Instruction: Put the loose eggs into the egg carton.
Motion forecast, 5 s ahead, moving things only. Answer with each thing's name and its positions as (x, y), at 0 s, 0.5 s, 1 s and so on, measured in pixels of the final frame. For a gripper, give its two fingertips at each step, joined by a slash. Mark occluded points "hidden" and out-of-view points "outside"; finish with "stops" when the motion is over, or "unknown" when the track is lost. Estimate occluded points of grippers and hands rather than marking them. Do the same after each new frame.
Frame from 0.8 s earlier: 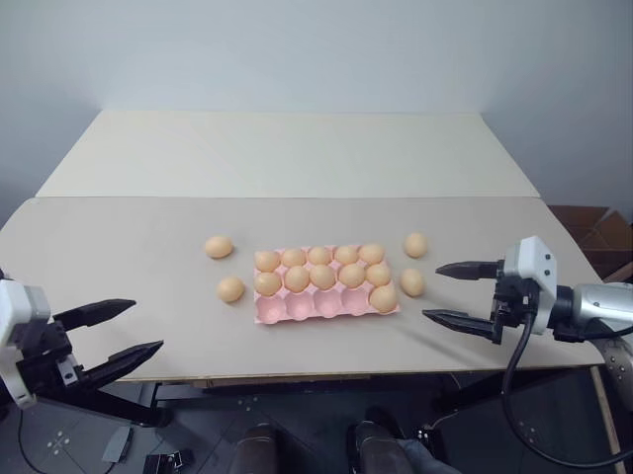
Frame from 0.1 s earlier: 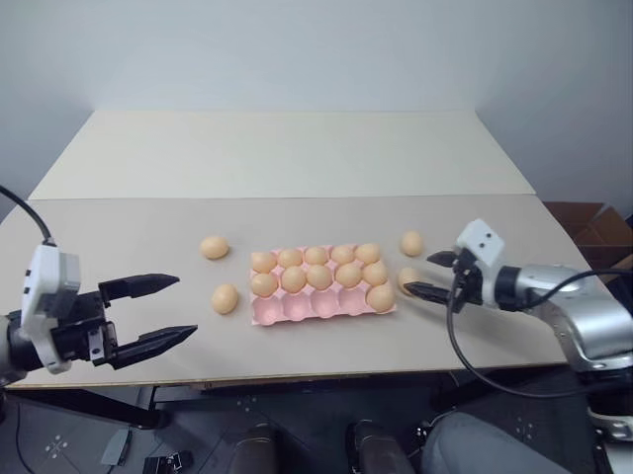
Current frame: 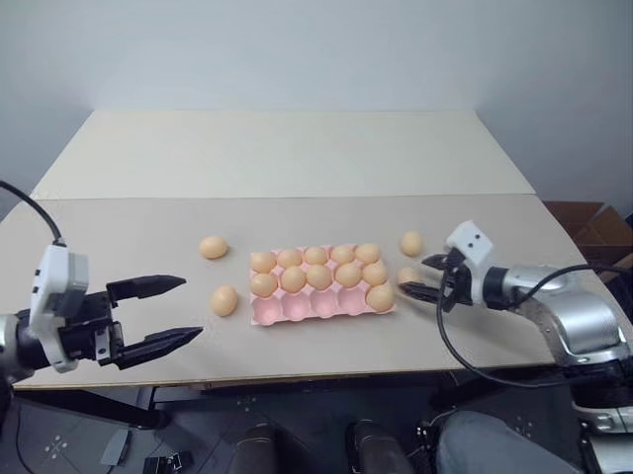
brown egg: (409, 280) (410, 276) (358, 284) (346, 295) (351, 300) stops
brown egg: (411, 244) (408, 243) (410, 243) hidden (408, 243) (406, 242) (412, 241) (387, 240) (345, 267) (331, 287) (319, 303)
left gripper: (186, 280)/(204, 329) (191, 279)/(207, 328) (194, 275)/(210, 324) (194, 274)/(210, 323) (172, 281)/(191, 327) (159, 285)/(179, 328) (162, 277)/(181, 321) (162, 277)/(182, 322) (161, 281)/(181, 326) (150, 291)/(171, 335) (136, 303)/(159, 344)
right gripper: (420, 262)/(398, 285) (423, 265)/(399, 283) (366, 272)/(346, 295) (352, 270)/(332, 301) (411, 275)/(395, 312) (448, 259)/(429, 295) (422, 231)/(400, 254) (394, 230)/(368, 248) (368, 251)/(345, 273) (398, 251)/(378, 282) (435, 261)/(417, 297)

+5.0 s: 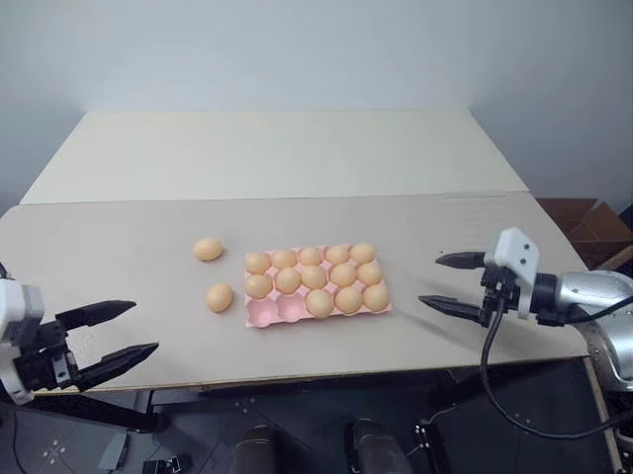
brown egg: (220, 297) (222, 297) (228, 295) (267, 295) (299, 301) stops
brown egg: (208, 249) (210, 248) (212, 248) (215, 247) (217, 246) (215, 247) (218, 246) (219, 246) (217, 245) (236, 269) (259, 299)
left gripper: (136, 303)/(159, 344) (182, 290)/(208, 318) (220, 286)/(244, 303) (262, 283)/(281, 306) (299, 281)/(314, 316) (183, 278)/(210, 310) (150, 261)/(182, 290) (184, 238)/(215, 257) (208, 231)/(233, 244) (242, 258)/(256, 275) (257, 269)/(269, 301)
right gripper: (435, 261)/(417, 297) (431, 258)/(414, 295) (427, 257)/(409, 294) (421, 256)/(402, 294) (415, 256)/(397, 293) (413, 258)/(397, 298) (413, 256)/(398, 298) (410, 251)/(394, 292) (411, 244)/(392, 284) stops

